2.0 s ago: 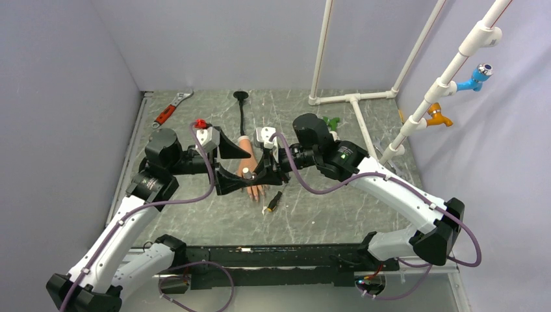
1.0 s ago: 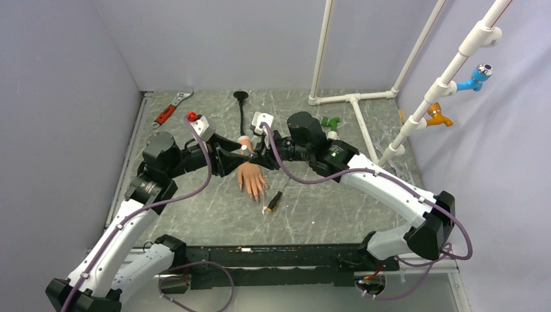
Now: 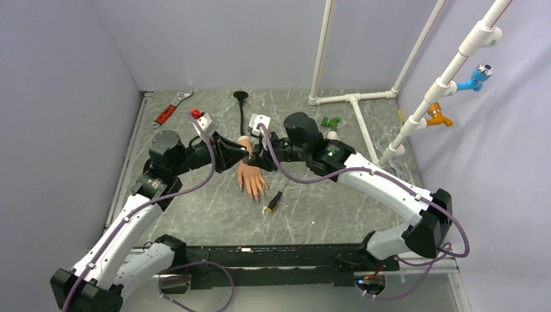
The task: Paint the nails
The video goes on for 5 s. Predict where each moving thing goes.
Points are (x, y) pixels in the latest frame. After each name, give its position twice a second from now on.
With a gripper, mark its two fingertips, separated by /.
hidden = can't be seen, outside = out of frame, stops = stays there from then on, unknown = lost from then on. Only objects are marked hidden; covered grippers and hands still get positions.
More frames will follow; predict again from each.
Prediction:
nail polish bottle with white cap: (246, 155) (247, 160) (247, 172) (245, 175) (245, 170) (245, 165) (245, 165) (247, 175) (248, 180) (245, 171) (246, 160)
robot's left gripper: (246, 148)/(249, 152) (250, 155)/(250, 155) (251, 171)/(251, 171) (248, 161)/(250, 180) (241, 150)/(246, 163) (243, 152)/(246, 159) (246, 156)/(247, 159) (249, 169)/(249, 173) (253, 173)/(251, 188) (247, 157)/(249, 179) (242, 147)/(249, 161)
robot's right gripper: (248, 162)/(250, 156) (250, 166)/(251, 160) (251, 181)/(251, 174) (251, 182)/(251, 176) (249, 171)/(251, 165) (247, 169)/(249, 163) (247, 169)/(248, 163) (250, 182)/(250, 176) (252, 190)/(252, 183) (250, 177)/(250, 171) (250, 167)/(251, 161)

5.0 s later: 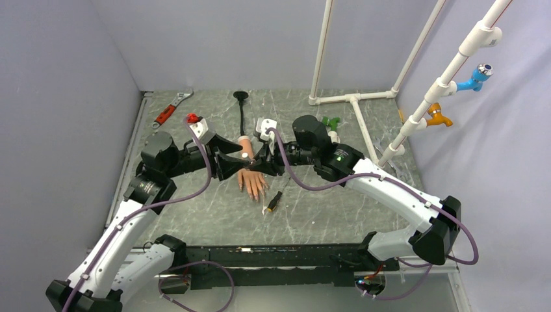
nail polish bottle with white cap: (246, 160) (246, 161) (248, 166) (249, 175) (249, 171) (246, 160) (244, 155) (243, 156) (244, 158) (246, 172) (247, 175)
robot's left gripper: (242, 147)/(248, 161) (246, 151)/(249, 157) (249, 161)/(249, 161) (250, 172)/(250, 172) (248, 158)/(250, 182) (240, 146)/(248, 161) (240, 144)/(245, 152) (244, 147)/(247, 154) (247, 152)/(247, 153) (251, 168)/(251, 168) (252, 166)/(252, 176)
robot's right gripper: (250, 167)/(251, 161) (250, 168)/(251, 162) (250, 172)/(251, 166) (253, 181)/(253, 175) (254, 181)/(254, 175) (249, 162)/(250, 156) (246, 163)/(248, 157) (246, 163)/(247, 157) (245, 165)/(247, 159) (250, 179)/(249, 174) (251, 183)/(250, 177)

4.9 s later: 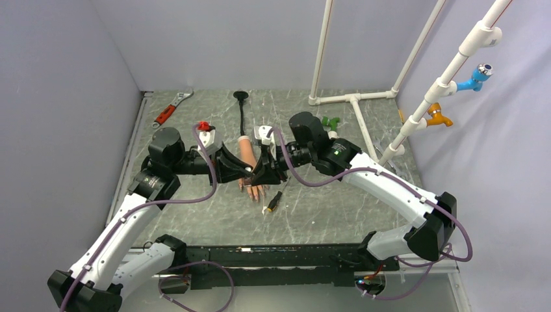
nail polish bottle with white cap: (247, 177) (245, 167) (243, 160) (242, 159) (243, 164) (244, 168) (247, 168) (255, 159) (264, 151) (272, 155) (274, 158)
robot's left gripper: (252, 171)/(252, 173) (242, 150)/(249, 165) (242, 151)/(247, 159) (244, 151)/(245, 154) (247, 160)/(248, 163) (251, 169)/(251, 173) (247, 155)/(251, 182) (225, 138)/(242, 159) (212, 135)/(235, 147) (209, 135)/(233, 144) (206, 134)/(230, 144)
robot's right gripper: (251, 183)/(250, 177) (249, 173)/(249, 167) (245, 165)/(246, 160) (244, 165)/(246, 160) (247, 174)/(247, 168) (249, 183)/(248, 178) (248, 176)/(248, 170) (255, 168)/(257, 162) (264, 157)/(267, 153) (272, 160)/(276, 156) (273, 163)/(277, 160)

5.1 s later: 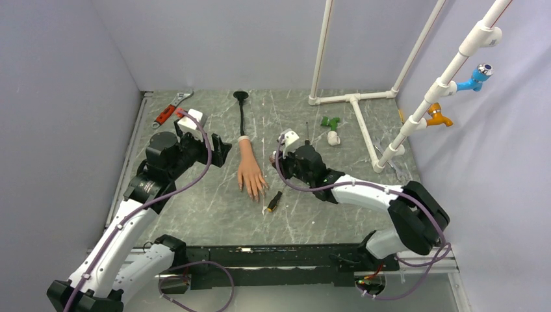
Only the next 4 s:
robot's left gripper: (206, 134)/(230, 144) (208, 134)/(231, 145) (210, 135)/(232, 146) (211, 135)/(233, 147) (212, 135)/(234, 147) (210, 135)/(233, 147) (204, 133)/(229, 143) (194, 132)/(221, 137) (194, 132)/(220, 138)
robot's right gripper: (274, 163)/(278, 160) (279, 162)/(283, 160) (276, 161)/(280, 159) (274, 160)/(278, 158) (271, 162)/(281, 158) (270, 158)/(291, 149) (282, 149)/(306, 140) (296, 161)/(319, 149) (315, 160)/(338, 149)

